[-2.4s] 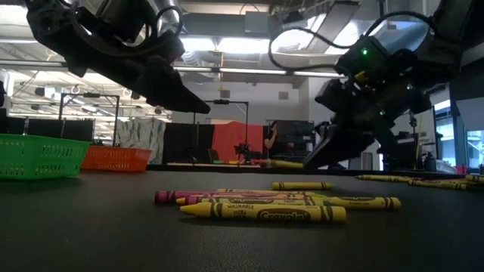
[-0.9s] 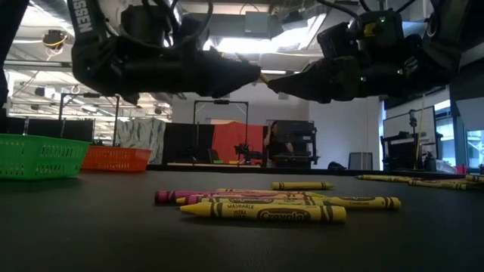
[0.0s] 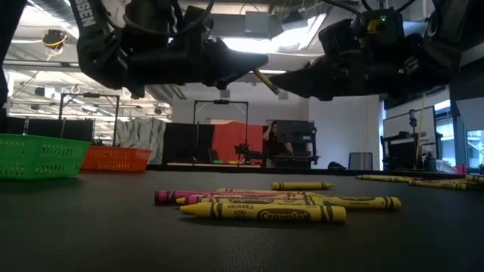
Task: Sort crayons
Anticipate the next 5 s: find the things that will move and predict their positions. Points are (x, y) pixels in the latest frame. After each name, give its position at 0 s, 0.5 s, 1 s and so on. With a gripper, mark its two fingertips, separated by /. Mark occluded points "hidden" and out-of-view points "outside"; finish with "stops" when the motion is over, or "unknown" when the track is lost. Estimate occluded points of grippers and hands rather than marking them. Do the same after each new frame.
yellow-green crayon: (264, 79) (198, 96) (104, 106) (104, 85) (29, 112) (11, 124) hidden hidden hidden hidden hidden
left gripper: (266, 60)/(267, 57) (206, 80)/(207, 78) (117, 97)/(119, 95) (118, 75)/(121, 73) (53, 110)/(57, 108) (27, 130)/(32, 129) (42, 129)/(47, 128) (92, 111)/(95, 109) (149, 93)/(152, 91) (162, 95)/(165, 92) (169, 86)/(172, 82)
right gripper: (270, 81)/(269, 78) (270, 83)/(270, 80) (273, 89)/(272, 86) (273, 92)/(272, 89) (273, 93)/(273, 90) (273, 93)/(273, 90) (274, 98)/(274, 95) (279, 119)/(276, 116) (294, 163)/(284, 159) (308, 189)/(292, 183) (302, 188)/(293, 183)

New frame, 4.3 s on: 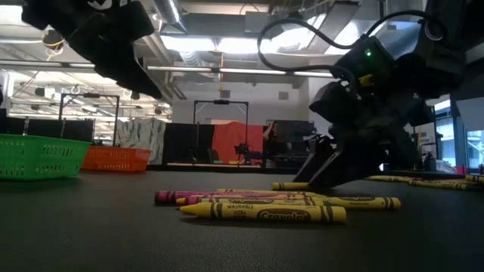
yellow-green crayon: (303, 186) (302, 185) (301, 184) (272, 127) (259, 93) (258, 96) (254, 100) (232, 121) (165, 115) (70, 110) hidden
left gripper: (159, 98)/(162, 96) (166, 90)/(169, 86) (173, 81)/(177, 76) (204, 98)/(209, 94) (229, 102)/(234, 97) (240, 86)/(241, 82) (240, 86)/(241, 82) (221, 103)/(224, 99) (162, 96)/(165, 93) (78, 94)/(83, 92) (32, 109)/(36, 107)
right gripper: (311, 189)/(292, 184) (305, 188)/(293, 183) (299, 187)/(294, 182) (268, 128)/(266, 124) (256, 93)/(254, 90) (253, 96)/(251, 93) (247, 99)/(246, 96) (257, 93)/(255, 89) (268, 94)/(266, 91) (274, 102)/(271, 98) (275, 104)/(272, 100)

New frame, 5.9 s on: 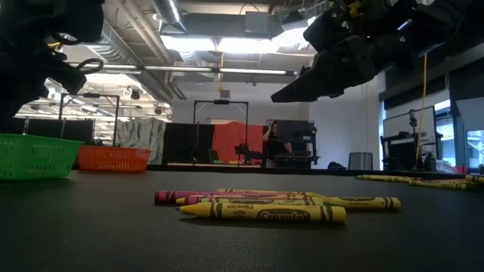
pale orange crayon: (264, 193) (264, 193) (264, 193) (264, 193) (264, 193) (264, 193) (264, 193) (269, 193) (265, 191) (249, 161) (237, 136)
left gripper: (0, 136)/(2, 134) (5, 144)/(14, 141) (9, 144)/(17, 141) (91, 88)/(95, 86) (138, 82)/(141, 79) (161, 94)/(165, 90) (185, 106)/(189, 102) (193, 104)/(197, 101) (196, 108)/(199, 104) (197, 115)/(200, 112) (201, 112)/(204, 108)
right gripper: (274, 100)/(271, 97) (280, 114)/(278, 110) (292, 134)/(290, 131) (292, 134)/(290, 130) (290, 113)/(287, 108) (292, 143)/(282, 139) (294, 174)/(278, 170) (294, 193)/(281, 188) (285, 193)/(278, 189) (267, 167)/(262, 162) (248, 141)/(245, 136)

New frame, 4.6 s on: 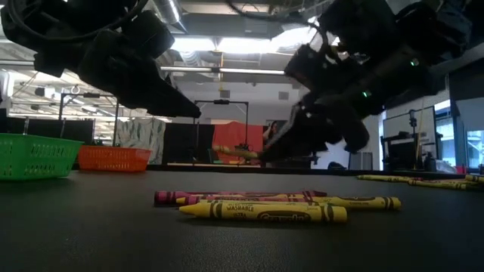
pale orange crayon: (245, 154) (234, 131) (224, 108) (211, 114) (163, 119) hidden hidden hidden hidden hidden hidden
left gripper: (197, 117)/(200, 113) (202, 110)/(205, 107) (207, 104)/(209, 100) (197, 108)/(199, 105) (159, 116)/(162, 114) (130, 133)/(133, 131) (118, 141)/(122, 139) (114, 144)/(121, 143) (166, 119)/(170, 116) (152, 125)/(179, 122) (158, 150)/(183, 146)
right gripper: (263, 160)/(259, 156) (245, 136)/(241, 131) (226, 112)/(224, 107) (248, 103)/(245, 97) (276, 133)/(273, 129) (275, 144)/(272, 140) (272, 152)/(270, 148) (273, 149)/(271, 145) (281, 134)/(275, 128) (288, 138)/(275, 136) (289, 142)/(276, 140)

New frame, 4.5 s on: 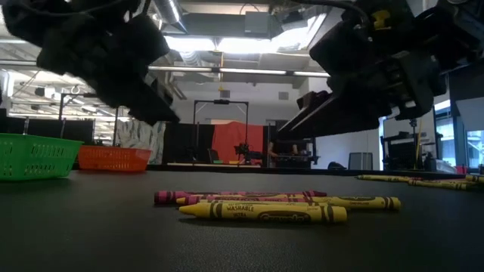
magenta crayon: (207, 197) (207, 196) (207, 196) (206, 195) (176, 119) hidden hidden hidden hidden hidden hidden
pinkish-red crayon: (278, 195) (278, 195) (278, 195) (278, 195) (278, 195) (278, 195) (278, 195) (278, 195) (278, 195) (273, 193) (265, 190)
left gripper: (152, 125)/(179, 122) (158, 150)/(183, 146) (165, 176)/(186, 171) (171, 202)/(190, 196) (150, 121)/(158, 118) outside outside outside (110, 82)/(135, 80) (126, 95)/(148, 93) (152, 116)/(169, 114)
right gripper: (288, 138)/(275, 136) (289, 142)/(276, 140) (291, 146)/(276, 144) (292, 150)/(277, 147) (291, 151)/(276, 149) (294, 154)/(279, 152) (302, 162)/(285, 159) (306, 176)/(284, 171) (311, 190)/(284, 184) (306, 195)/(281, 188) (294, 193)/(277, 186)

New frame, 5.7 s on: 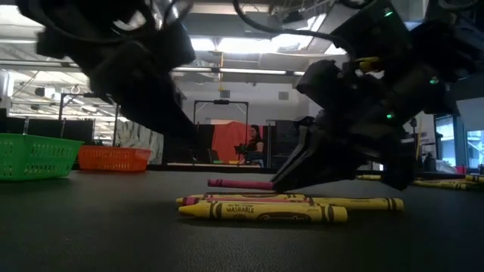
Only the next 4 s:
pinkish-red crayon: (253, 185) (250, 176) (246, 168) (241, 161) (209, 140) (171, 112) hidden hidden hidden
left gripper: (189, 146)/(200, 143) (203, 153)/(212, 150) (217, 160)/(223, 156) (226, 165)/(230, 161) (191, 142)/(196, 138) (150, 112)/(157, 108) outside outside outside
right gripper: (278, 190)/(271, 184) (270, 182)/(264, 176) (263, 173)/(257, 167) (256, 164)/(251, 158) (262, 147)/(257, 142) (276, 133)/(271, 128) (281, 131)/(276, 126) (282, 133)/(277, 128) (283, 137)/(278, 131)

